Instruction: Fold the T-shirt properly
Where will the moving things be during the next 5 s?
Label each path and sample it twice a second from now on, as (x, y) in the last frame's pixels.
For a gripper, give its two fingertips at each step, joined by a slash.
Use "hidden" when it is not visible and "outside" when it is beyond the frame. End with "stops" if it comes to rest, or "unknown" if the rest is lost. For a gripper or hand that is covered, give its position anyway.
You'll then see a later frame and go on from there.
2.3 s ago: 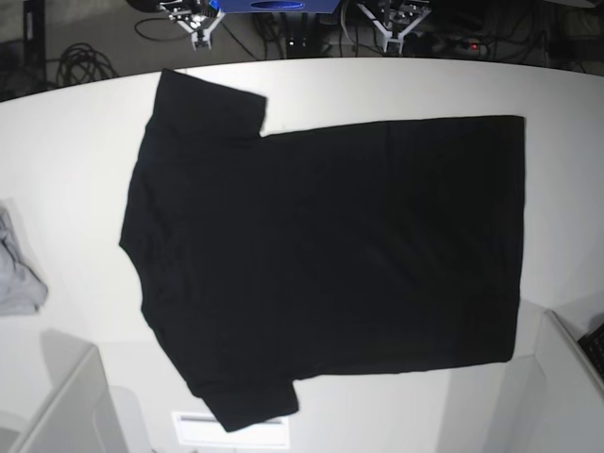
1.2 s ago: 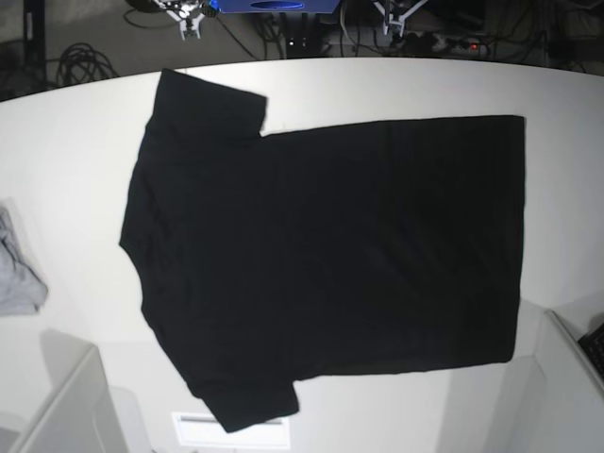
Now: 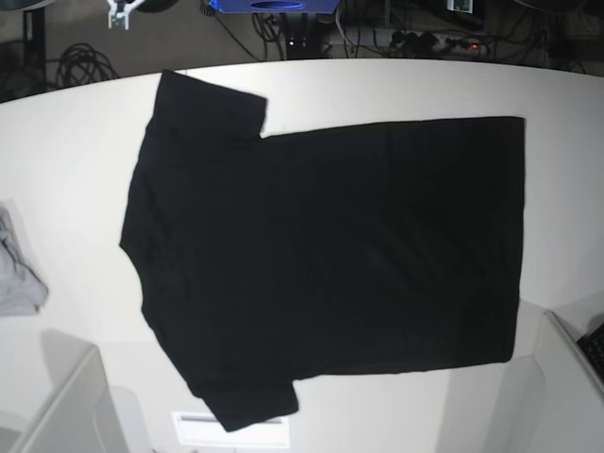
black T-shirt: (316, 245) (316, 245) (316, 245) (316, 245) (316, 245) (316, 246) (317, 246) (317, 246) (317, 246) (315, 242) (311, 227)
robot's left gripper: (445, 9)/(445, 9) (466, 43)/(466, 43) (473, 82)/(473, 82) (557, 101)/(554, 102) (558, 96)/(532, 106) (551, 97)/(527, 108) (545, 97)/(524, 111) (534, 117)/(515, 133) (519, 132)/(505, 144) (504, 134)/(503, 135) (506, 107)/(505, 108)
robot's right gripper: (147, 0)/(147, 0) (119, 38)/(119, 38) (131, 107)/(131, 107) (159, 136)/(135, 129) (157, 133)/(136, 124) (181, 123)/(165, 118) (176, 114)/(176, 114) (177, 114)/(176, 114) (177, 114)/(176, 114) (157, 116)/(157, 116) (153, 92)/(153, 92)

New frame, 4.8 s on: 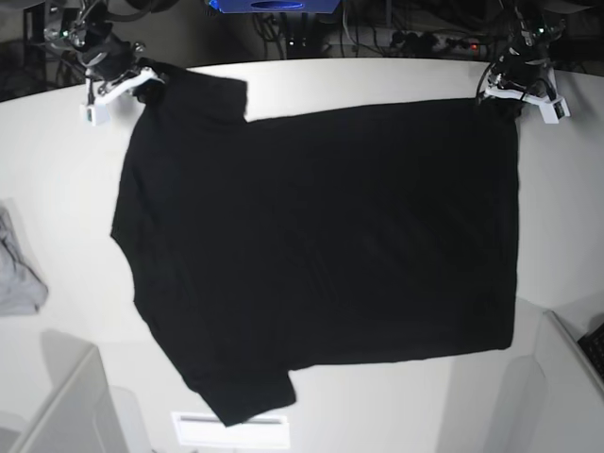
black T-shirt: (311, 235) (311, 215) (312, 219) (313, 222) (317, 232) (323, 253) (324, 257) stops
robot's left gripper: (506, 122)/(505, 122) (508, 94)/(507, 95) (508, 128)/(508, 128) (510, 143)/(509, 143) (516, 148)/(515, 148) (524, 155)/(523, 156) (529, 153)/(528, 153) (530, 160)/(529, 161) (523, 170)/(523, 171) (524, 176)/(518, 185) (562, 151)/(540, 179)
robot's right gripper: (153, 104)/(152, 104) (153, 94)/(153, 94) (150, 127)/(149, 127) (153, 163)/(153, 163) (154, 191)/(153, 191) (151, 219)/(151, 219) (180, 236)/(179, 235) (172, 250)/(171, 250) (172, 247)/(172, 247) (176, 252)/(163, 247) (97, 244)/(88, 233)

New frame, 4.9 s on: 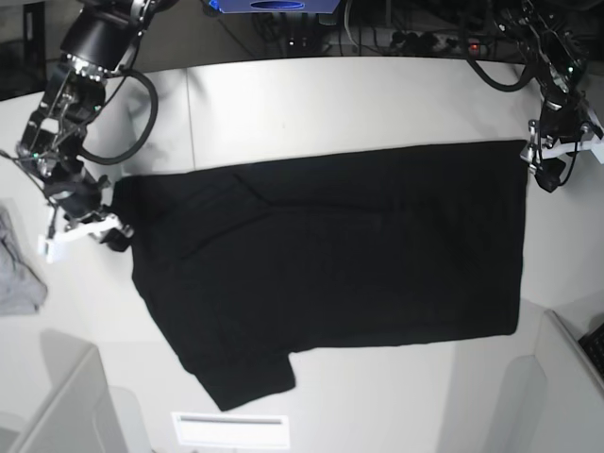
black T-shirt: (323, 260) (323, 260) (323, 260) (323, 260) (323, 260) (323, 260) (327, 252) (327, 231) (327, 209) (327, 194) (327, 191)
robot's left gripper: (565, 160)/(546, 190) (556, 116)/(536, 141) (547, 130)/(530, 156) (536, 148)/(518, 173) (535, 150)/(517, 175) (520, 164)/(510, 176) (523, 165)/(522, 166) (527, 141)/(526, 142) (529, 122)/(528, 123) (530, 114)/(528, 115) (534, 105)/(528, 109)
robot's right gripper: (125, 255)/(114, 247) (112, 198)/(98, 179) (114, 186)/(103, 167) (116, 201)/(107, 181) (131, 212)/(120, 194) (131, 212)/(120, 194) (128, 199)/(128, 198) (128, 161)/(127, 160) (127, 135)/(126, 133) (128, 115)/(127, 113) (132, 115)/(124, 107)

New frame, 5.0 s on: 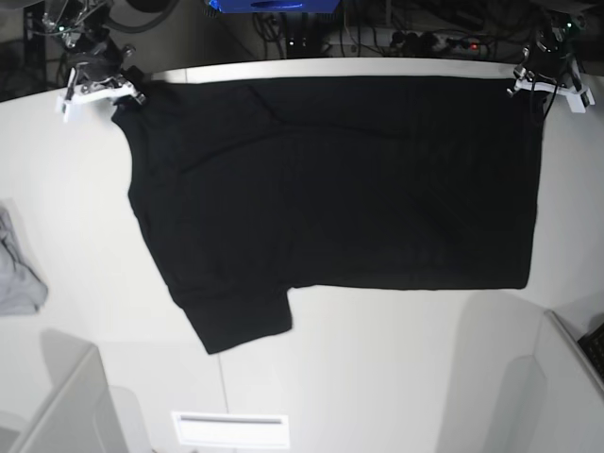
robot's left gripper: (534, 105)/(528, 109) (578, 111)/(551, 129) (578, 146)/(578, 146) (578, 148)/(578, 148) (578, 144)/(578, 145) (578, 145)/(578, 145) (577, 142)/(577, 142) (577, 142)/(577, 143) (577, 148)/(577, 148) outside/(581, 213) (587, 249)/(555, 263)
robot's right gripper: (132, 115)/(124, 107) (98, 119)/(88, 105) (108, 222)/(95, 211) (142, 298)/(125, 283) (164, 327)/(135, 310) (199, 328)/(168, 313) (195, 322)/(170, 310) (205, 316)/(189, 313) (194, 316)/(193, 315) stops

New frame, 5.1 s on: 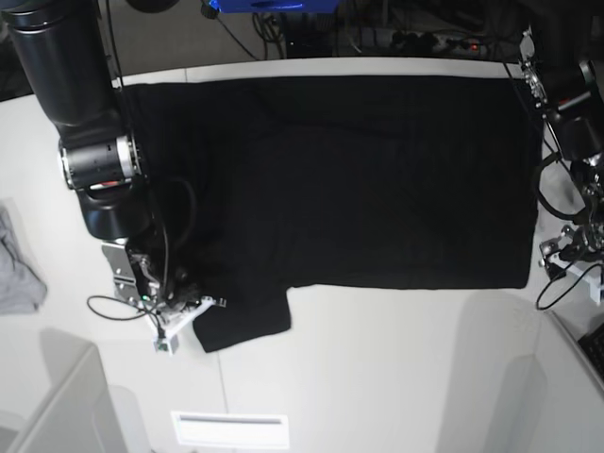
robot's left gripper: (581, 261)/(548, 274) (552, 285)/(518, 293) (533, 285)/(498, 292) (534, 280)/(506, 286) (549, 274)/(522, 284) (550, 284)/(522, 295) (537, 279)/(509, 287) (522, 281)/(516, 283) (511, 285)/(510, 285) (527, 296)/(526, 297) (534, 277)/(533, 277)
robot's right gripper: (195, 316)/(194, 316) (194, 316)/(193, 316) (194, 316)/(193, 316) (189, 315)/(188, 315) (189, 315)/(188, 315) (189, 315)/(188, 315) (189, 315)/(188, 315) (189, 314)/(188, 314) (190, 317)/(189, 317) (190, 326)/(189, 326) (181, 313)/(180, 313)

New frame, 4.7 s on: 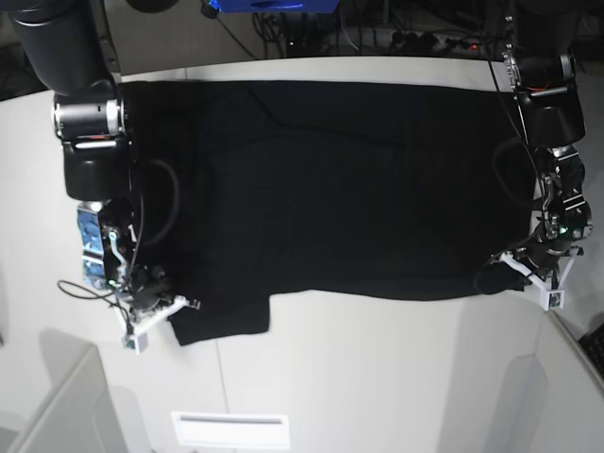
black T-shirt: (326, 195) (326, 190) (321, 181) (322, 168) (323, 155) (325, 149) (325, 146) (321, 141) stops
robot's left gripper: (519, 286)/(518, 287) (539, 276)/(538, 276) (530, 246)/(528, 246) (535, 222)/(534, 222) (543, 204)/(542, 204) (543, 207)/(542, 207) (541, 199)/(540, 199) (538, 185)/(537, 184) (535, 172)/(534, 172) (528, 158)/(527, 158) (537, 159)/(522, 158)
robot's right gripper: (173, 324)/(172, 323) (183, 307)/(182, 307) (177, 296)/(176, 296) (163, 272)/(162, 271) (141, 238)/(140, 238) (132, 212)/(131, 212) (131, 196)/(130, 195) (124, 169)/(123, 168) (127, 151)/(126, 150) (130, 142)/(130, 141) (139, 141)/(122, 133)

